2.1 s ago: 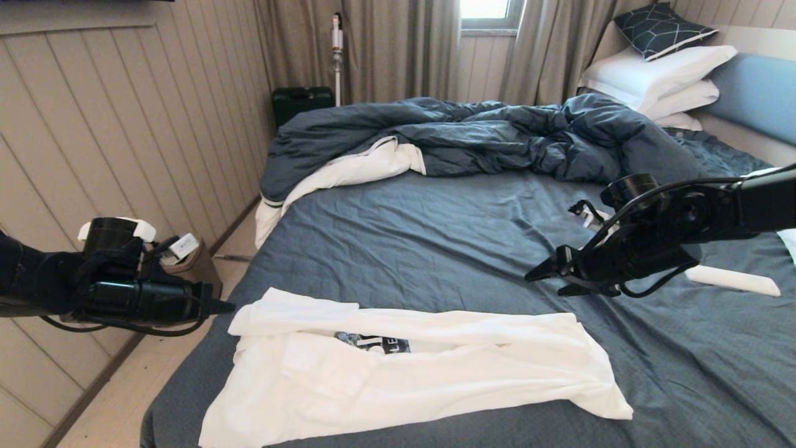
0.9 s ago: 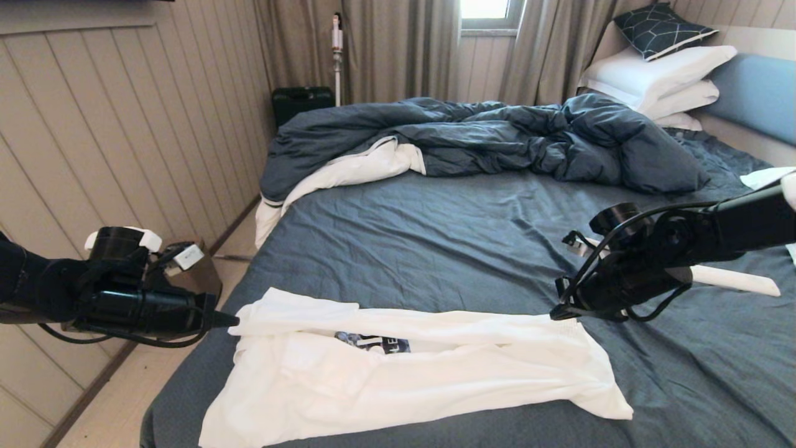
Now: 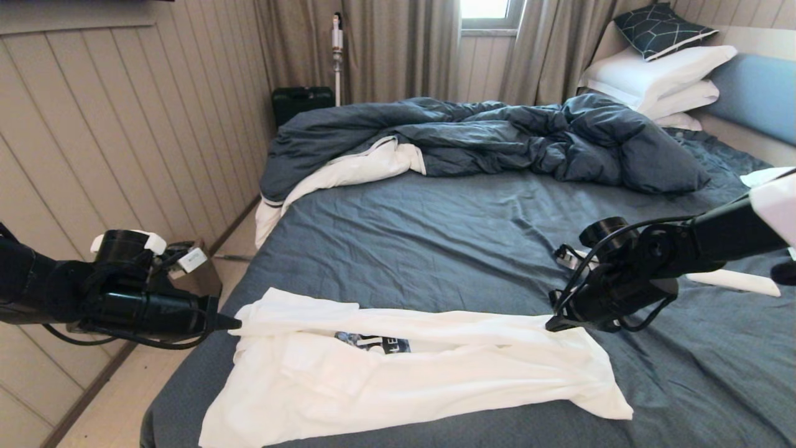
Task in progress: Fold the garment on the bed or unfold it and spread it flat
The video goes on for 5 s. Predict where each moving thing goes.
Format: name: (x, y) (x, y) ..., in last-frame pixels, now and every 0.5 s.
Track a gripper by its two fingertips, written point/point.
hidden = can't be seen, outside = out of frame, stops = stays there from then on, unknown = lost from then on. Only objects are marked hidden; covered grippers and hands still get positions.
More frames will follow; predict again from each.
robot's left gripper: (238, 327)/(239, 327) (238, 328)/(239, 328) (239, 328)/(240, 328) (239, 328)/(240, 328) (240, 327)/(241, 327) (240, 329)/(241, 329) (240, 328)/(241, 328) (241, 329)/(242, 329) (241, 327)/(242, 327) (242, 304)/(243, 304) (267, 264)/(268, 264)
robot's right gripper: (547, 329)/(548, 329) (556, 352)/(558, 352) (565, 360)/(567, 360) (552, 326)/(554, 326) (542, 324)/(543, 324) (548, 340)/(549, 340) (556, 367)/(558, 367) (560, 395)/(561, 395) (564, 378)/(566, 378) (533, 309)/(534, 309) (461, 291)/(463, 291)

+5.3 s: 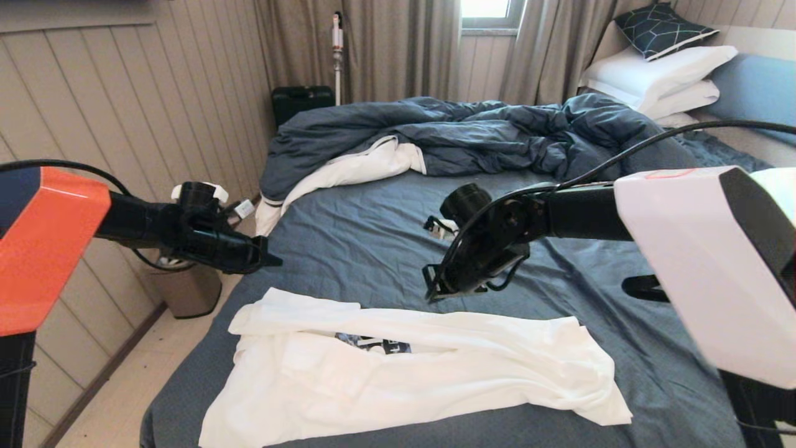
robot's left gripper: (280, 264)/(281, 264) (274, 269)/(274, 269) (253, 283)/(267, 278) (250, 291)/(276, 281) (260, 293)/(286, 284) (273, 294)/(274, 294) (270, 289)/(271, 289) (265, 285)/(266, 285) (248, 314)/(249, 313) (221, 357)/(222, 357) (211, 404)/(211, 404)
robot's right gripper: (429, 301)/(430, 301) (440, 306)/(441, 305) (445, 303)/(446, 303) (449, 304)/(451, 304) (449, 305)/(450, 305) (449, 306)/(451, 306) (450, 306)/(451, 305) (455, 306)/(457, 306) (468, 315)/(469, 315) (477, 324)/(478, 323) (474, 325)/(475, 325)

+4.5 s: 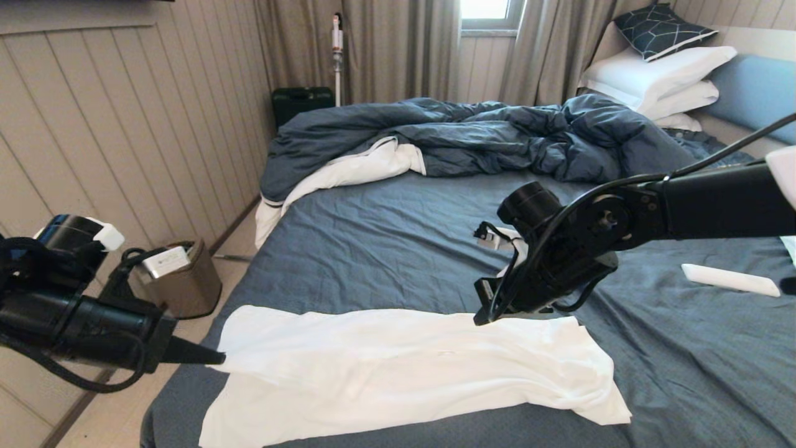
robot's left gripper: (220, 362)/(221, 362) (210, 405)/(211, 405) (201, 405)/(201, 406) (201, 404)/(202, 404) (206, 401)/(207, 401) (211, 392)/(212, 392) (211, 369)/(212, 369) (207, 400)/(208, 400) (209, 413)/(211, 413) (199, 412)/(220, 416) (183, 377)/(212, 373)
robot's right gripper: (477, 324)/(479, 323) (473, 325)/(475, 325) (463, 329)/(465, 329) (458, 346)/(460, 346) (480, 373)/(481, 372) (497, 386)/(498, 386) (495, 352)/(497, 351) (456, 348)/(457, 347) (442, 348)/(443, 347) (444, 351)/(445, 350) (469, 336)/(470, 336)

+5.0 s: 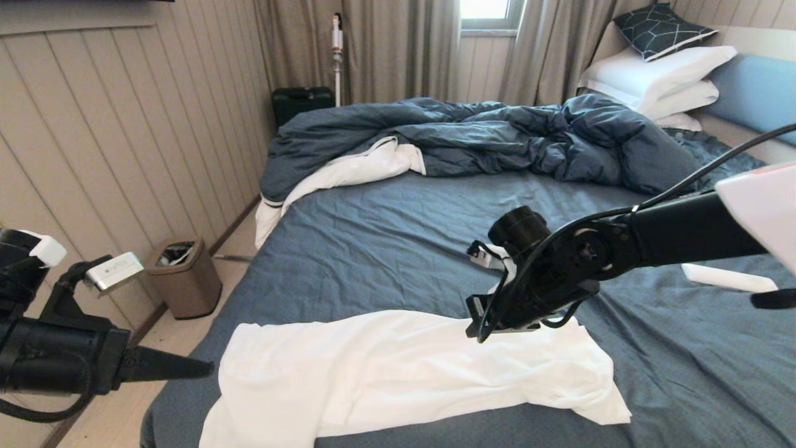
robot's left gripper: (183, 377)/(212, 373) (182, 350)/(215, 330) (187, 342)/(221, 322) (186, 344)/(220, 324) (187, 344)/(203, 334) (195, 345)/(196, 345) stops
robot's right gripper: (469, 336)/(470, 336) (526, 328)/(528, 329) (591, 344)/(593, 344) (625, 358)/(626, 358) (633, 364)/(634, 365) (629, 365)/(633, 367) (614, 369)/(637, 373) (589, 360)/(618, 366) (566, 355)/(597, 362) (559, 358)/(591, 363) (556, 357)/(585, 363)

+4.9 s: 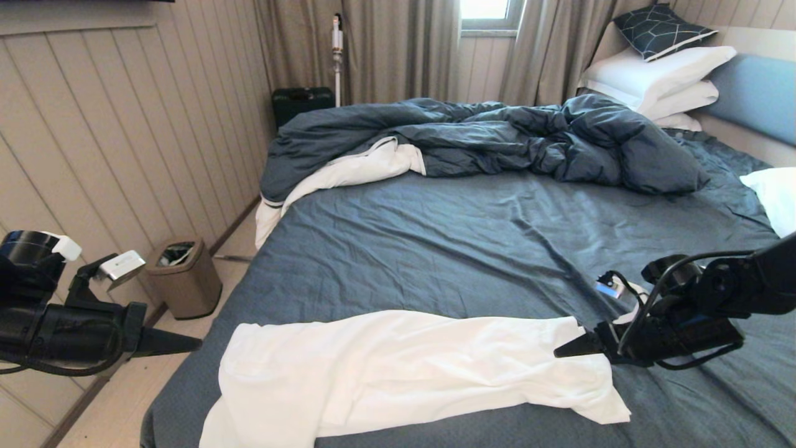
white T-shirt: (400, 373) (401, 374) (406, 375) (430, 375) (492, 377) (537, 379) (548, 379) (535, 380) (511, 384) (486, 388) (473, 389)
robot's right gripper: (553, 357)/(585, 363) (572, 360)/(587, 363) (582, 368)/(584, 369) (623, 361)/(625, 361) (684, 355)/(686, 356) (728, 357)/(731, 359) (740, 351)/(743, 352) (664, 313)/(667, 313) (582, 304)/(584, 304) (506, 333)/(509, 332) (436, 337)/(439, 335)

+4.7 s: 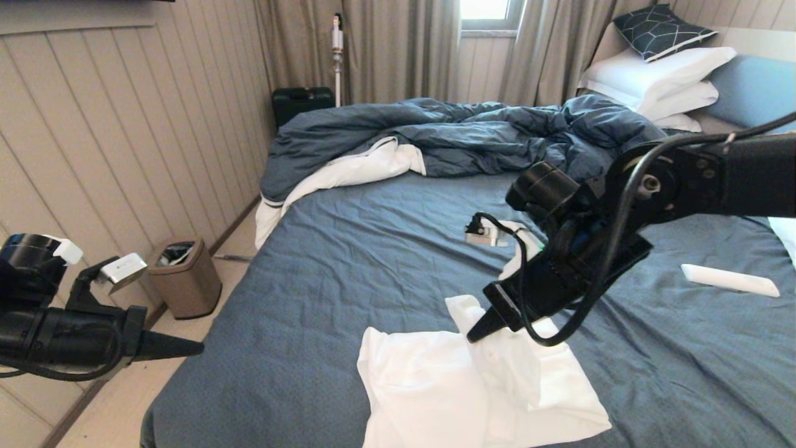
robot's left gripper: (202, 353)/(203, 353) (203, 353)/(204, 353) (203, 354)/(204, 353) (203, 354)/(204, 353) (204, 355)/(205, 354) (205, 356)/(206, 356) (209, 359)/(210, 358) (217, 367)/(217, 367) stops
robot's right gripper: (471, 341)/(474, 340) (420, 343)/(422, 342) (393, 361)/(395, 359) (382, 377)/(402, 363) (388, 368)/(426, 344) (474, 358)/(493, 348) (537, 406)/(539, 405) (512, 403)/(513, 402) (507, 408)/(509, 407) (521, 432)/(522, 431) (531, 430)/(532, 429)

